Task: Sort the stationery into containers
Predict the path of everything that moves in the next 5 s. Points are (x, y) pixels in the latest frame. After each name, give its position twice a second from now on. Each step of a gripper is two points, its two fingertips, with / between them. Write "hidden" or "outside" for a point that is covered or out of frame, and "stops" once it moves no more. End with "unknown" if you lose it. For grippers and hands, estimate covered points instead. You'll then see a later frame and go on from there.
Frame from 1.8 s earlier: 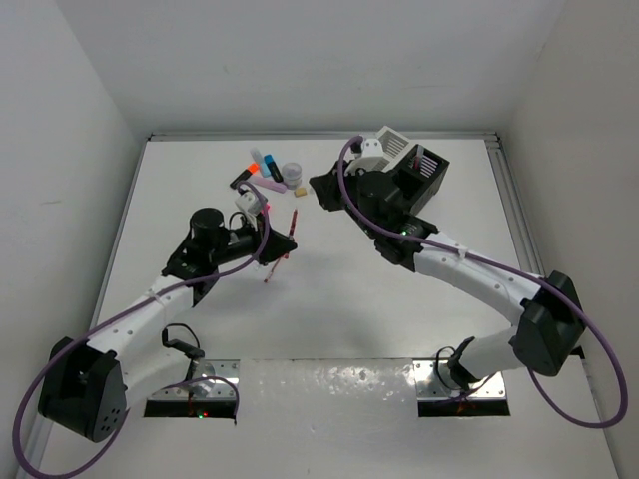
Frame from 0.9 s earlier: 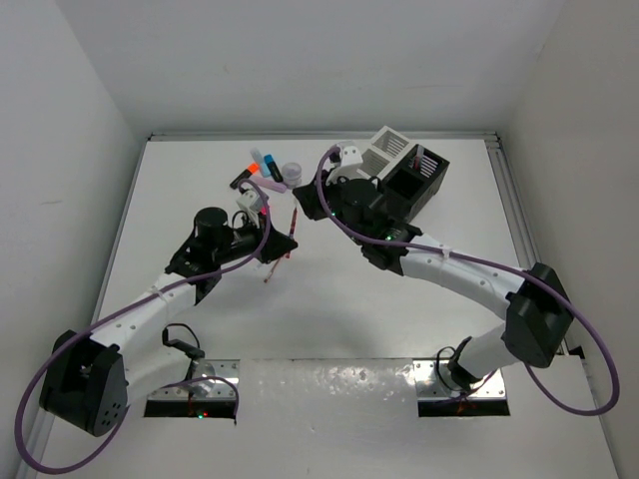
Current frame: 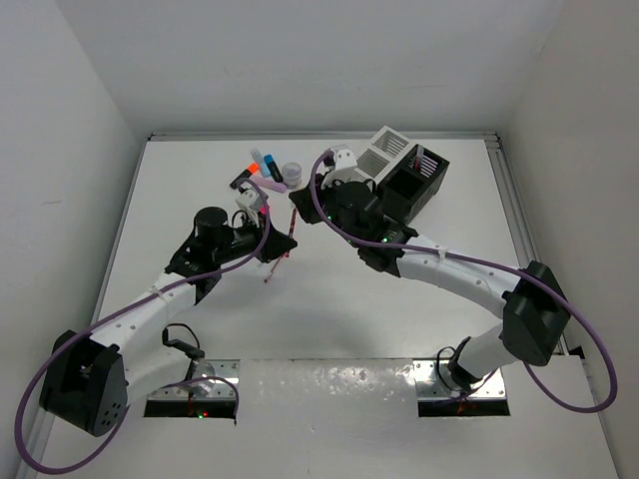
red pen with clear cap: (293, 219) (293, 217) (292, 217) (292, 217) (291, 217) (291, 222) (293, 223) (294, 221) (292, 216) (276, 166) (280, 174)
robot's left gripper: (295, 241)/(297, 243) (295, 242)/(297, 243) (294, 241)/(296, 242) (294, 240)/(296, 242) (292, 239)/(294, 241) (289, 242)/(292, 244) (291, 240)/(293, 242) (292, 238)/(294, 241) (289, 239)/(292, 241) (279, 185)/(282, 188) (280, 191)/(283, 194)
robot's right gripper: (293, 192)/(295, 191) (294, 182)/(297, 182) (295, 189)/(297, 189) (293, 193)/(295, 192) (291, 195)/(294, 194) (294, 205)/(296, 204) (296, 208)/(298, 208) (296, 208)/(299, 207) (295, 215)/(297, 214) (309, 293)/(309, 293) (311, 237)/(338, 223)

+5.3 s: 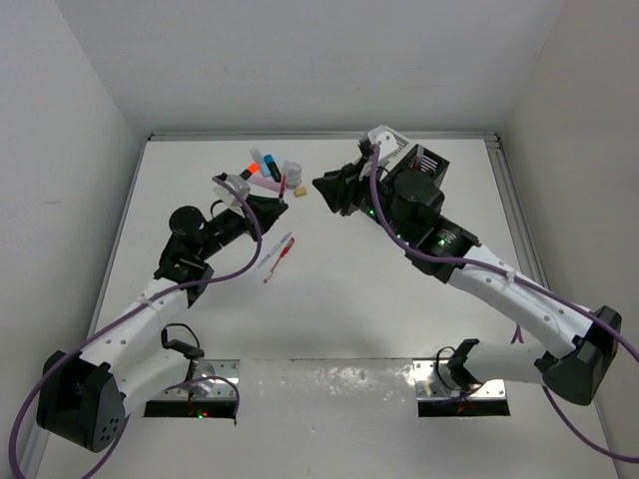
red pen with clear cap: (284, 182) (286, 186) (287, 187) (288, 197) (288, 210) (286, 211) (290, 205) (292, 200) (290, 198) (334, 180) (384, 165)
robot's left gripper: (285, 201)/(288, 204) (289, 208)/(292, 211) (289, 209)/(292, 212) (287, 211)/(290, 214) (286, 230)/(289, 233) (287, 232)/(290, 235) (290, 220)/(293, 224) (293, 219)/(295, 222) (293, 218)/(295, 222) (280, 199)/(303, 228) (268, 204)/(295, 227)
robot's right gripper: (314, 179)/(324, 174) (283, 181)/(303, 169) (284, 170)/(288, 168) (287, 179)/(288, 178) (285, 200)/(286, 199) (282, 199)/(284, 198) (282, 210)/(292, 204) (283, 206)/(292, 199) (283, 195)/(284, 194) (312, 178)/(314, 177) (432, 124)/(434, 125)

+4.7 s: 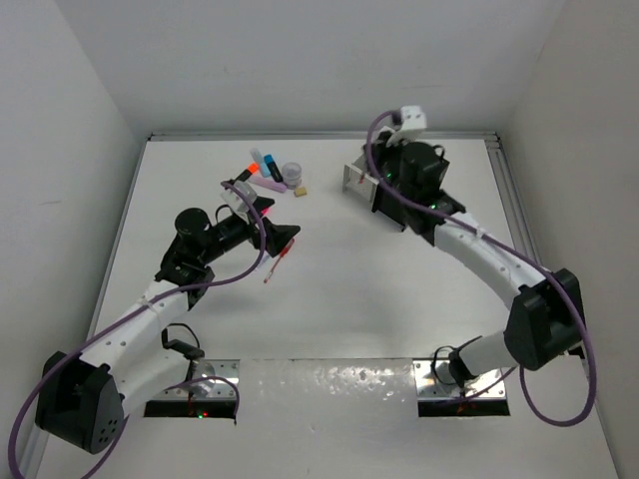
red pen with clear cap: (365, 168) (401, 162) (419, 161) (419, 163) (419, 163) (419, 163) hidden hidden hidden hidden (419, 163)
thin blue pen: (275, 249) (275, 249) (275, 249) (275, 249) (275, 249) (275, 249) (275, 249) (273, 246) (284, 203) (313, 190) (313, 195)
robot's left gripper: (274, 200)/(299, 227) (266, 205)/(294, 227) (266, 207)/(294, 228) (263, 205)/(291, 226) (260, 201)/(289, 222) (260, 205)/(283, 219) (270, 234)/(281, 242) (266, 246)/(272, 252) (275, 227)/(277, 228) (314, 191)/(316, 193) (317, 193)/(319, 195)
robot's right gripper: (366, 146)/(369, 145) (435, 144)/(438, 144) (430, 157)/(432, 158) (424, 157)/(428, 158) (422, 156)/(430, 158) (419, 150)/(443, 154) (397, 163)/(416, 164) (393, 176)/(414, 177) (373, 183)/(392, 182) (329, 152)/(349, 155) (321, 164)/(329, 166)

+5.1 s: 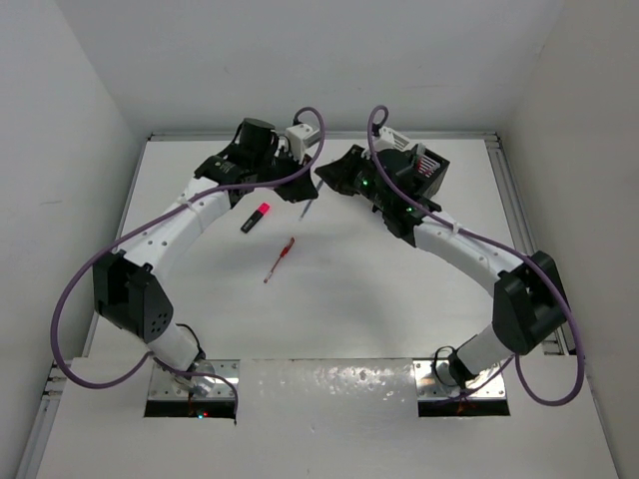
thin blue pen: (313, 196) (402, 155) (423, 154) (424, 156) (422, 159) hidden (415, 157) hidden hidden (415, 157) (415, 157)
thin red pen: (279, 259) (279, 259) (279, 259) (279, 259) (278, 259) (277, 256) (283, 243) (310, 184) (320, 184) (345, 175) (418, 158)
robot's left gripper: (317, 193)/(319, 195) (279, 209)/(306, 225) (253, 240)/(281, 256) (257, 248)/(282, 264) (266, 255)/(284, 267) (276, 255)/(279, 257) (282, 243)/(285, 245) (311, 183)/(314, 186) (321, 187)/(324, 190) (304, 177)/(332, 199) (245, 188)/(270, 195)
robot's right gripper: (318, 169)/(320, 170) (398, 131)/(400, 131) (441, 130)/(443, 131) (442, 122)/(445, 123) (434, 133)/(437, 134) (417, 143)/(437, 146) (414, 112)/(452, 115) (343, 174)/(368, 172) (319, 174)/(333, 173) (343, 157)/(346, 157) (440, 113)/(444, 114)

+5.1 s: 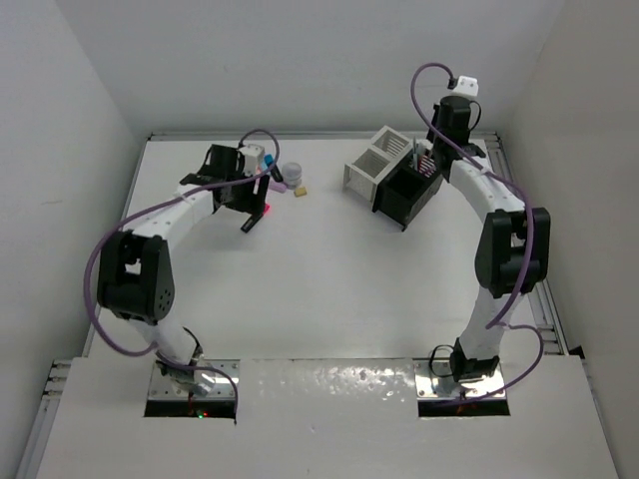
black highlighter with pink cap: (255, 218) (255, 217) (255, 214) (257, 215) (262, 195) (314, 158) (362, 134) (373, 151) (367, 168) stops
robot's left gripper: (241, 201)/(264, 208) (234, 226)/(256, 236) (243, 214)/(259, 222) (259, 210)/(263, 212) (261, 194)/(268, 198) (326, 128)/(333, 133) (366, 125)/(372, 129) (375, 144)/(380, 148) (364, 145)/(382, 159) (241, 101)/(256, 103) (225, 163)/(244, 166)
robot's right gripper: (440, 124)/(444, 125) (435, 140)/(439, 141) (423, 143)/(443, 147) (429, 123)/(455, 127) (413, 170)/(437, 174) (414, 176)/(437, 182) (414, 169)/(434, 177) (425, 177)/(447, 185) (424, 172)/(446, 179) (412, 166)/(429, 169) (397, 167)/(415, 169)

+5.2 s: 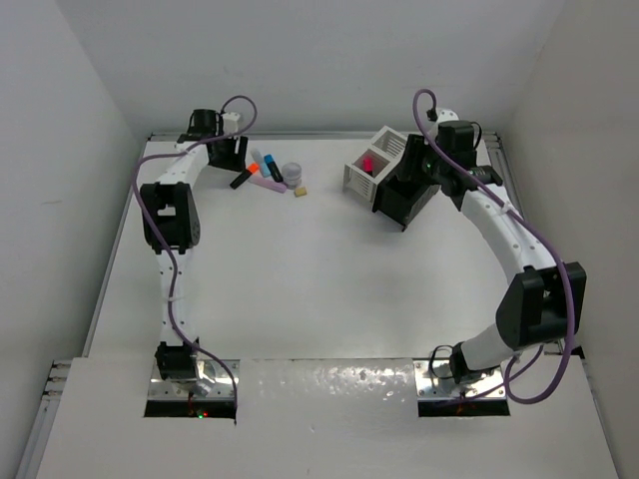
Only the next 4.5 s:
black highlighter with orange cap: (244, 176) (248, 174) (246, 172) (283, 139) (363, 102) (375, 137) (375, 157) (370, 167) stops
robot's left gripper: (227, 165)/(246, 169) (243, 170)/(258, 178) (243, 173)/(249, 176) (236, 133)/(244, 136) (376, 97)/(384, 103) (373, 132)/(380, 136) (369, 145)/(386, 155) (342, 97)/(351, 101) (240, 135)/(257, 134) (256, 156)/(273, 157)
robot's right gripper: (397, 169)/(415, 171) (402, 175)/(421, 177) (405, 177)/(425, 179) (406, 170)/(427, 172) (430, 188)/(450, 193) (437, 197)/(457, 203) (439, 196)/(461, 201) (436, 186)/(458, 191) (416, 178)/(436, 182) (421, 178)/(441, 183)

